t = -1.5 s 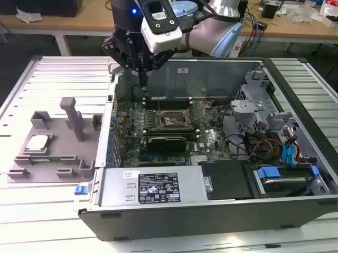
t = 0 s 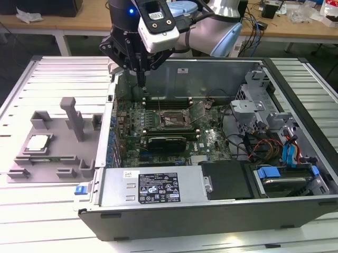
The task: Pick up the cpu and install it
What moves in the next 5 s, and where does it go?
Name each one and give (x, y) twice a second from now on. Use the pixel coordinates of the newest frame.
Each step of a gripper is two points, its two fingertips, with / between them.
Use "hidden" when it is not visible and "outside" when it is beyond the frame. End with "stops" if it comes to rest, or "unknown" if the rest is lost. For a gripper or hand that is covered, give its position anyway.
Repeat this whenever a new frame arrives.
gripper: (143, 86)/(142, 86) (142, 86)/(141, 86) (140, 86)/(140, 86) (139, 86)/(138, 86) (137, 86)/(136, 86) (134, 85)/(133, 85) (131, 85)/(130, 85) (128, 85)/(127, 85) (124, 85)/(124, 85) (121, 85)/(121, 85) (118, 86)/(117, 86)

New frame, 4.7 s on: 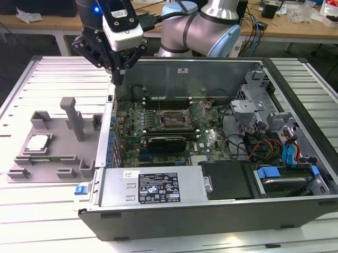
gripper: (120, 85)/(120, 85) (116, 86)/(115, 86) (110, 86)/(110, 86) (101, 87)/(101, 87) (96, 87)/(96, 87) (90, 88)/(90, 88) (85, 88)/(85, 88) (79, 89)/(78, 89) (69, 90)/(69, 90) (62, 90)/(61, 90) (54, 92)/(53, 92)

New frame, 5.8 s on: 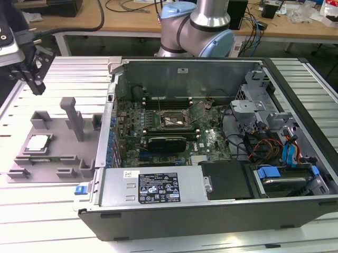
gripper: (43, 96)/(43, 96) (39, 99)/(39, 99) (36, 103)/(35, 103) (30, 107)/(30, 107) (30, 107)/(29, 107) (29, 107)/(29, 107) (29, 107)/(29, 107) (29, 110)/(29, 110) (24, 113)/(24, 113) (22, 115)/(22, 115) (20, 117)/(20, 117)

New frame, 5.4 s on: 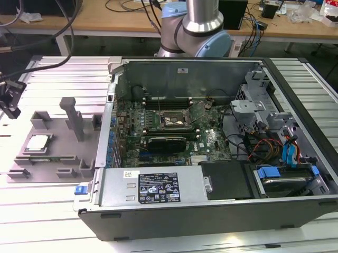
gripper: (19, 119)/(19, 119) (20, 122)/(20, 122) (21, 126)/(21, 126) (22, 130)/(22, 130) (24, 134)/(24, 134) (28, 138)/(27, 138) (32, 140)/(32, 140) (37, 142)/(37, 142) (38, 142)/(36, 142) (45, 142)/(28, 142) (48, 144)/(29, 144)

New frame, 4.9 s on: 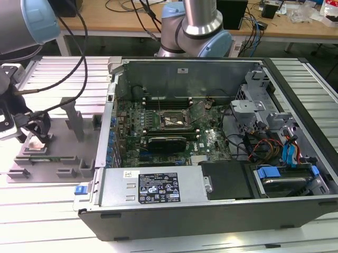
square silver CPU: (37, 142) (37, 142) (37, 142) (37, 142) (37, 142) (37, 142) (36, 141) (33, 138) (28, 132) (25, 128) (25, 128)
gripper: (48, 143)/(28, 143) (49, 145)/(30, 145) (50, 145)/(31, 145) (51, 146)/(32, 146) (51, 146)/(32, 146) (50, 146)/(33, 146) (49, 146)/(33, 145) (47, 141)/(29, 141) (42, 135)/(24, 135) (40, 131)/(21, 131) (40, 131)/(21, 131)

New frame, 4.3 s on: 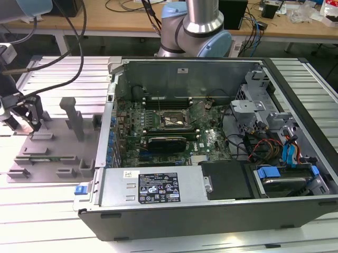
square silver CPU: (25, 128) (25, 128) (23, 125) (19, 120) (15, 114) (9, 107) (5, 99) (2, 92) hidden hidden hidden
gripper: (40, 131)/(21, 131) (40, 131)/(21, 131) (38, 129)/(20, 129) (35, 124)/(16, 124) (31, 118)/(11, 118) (27, 113)/(7, 112) (22, 104)/(0, 104) (17, 97)/outside (11, 88)/outside (5, 80)/outside (6, 80)/outside

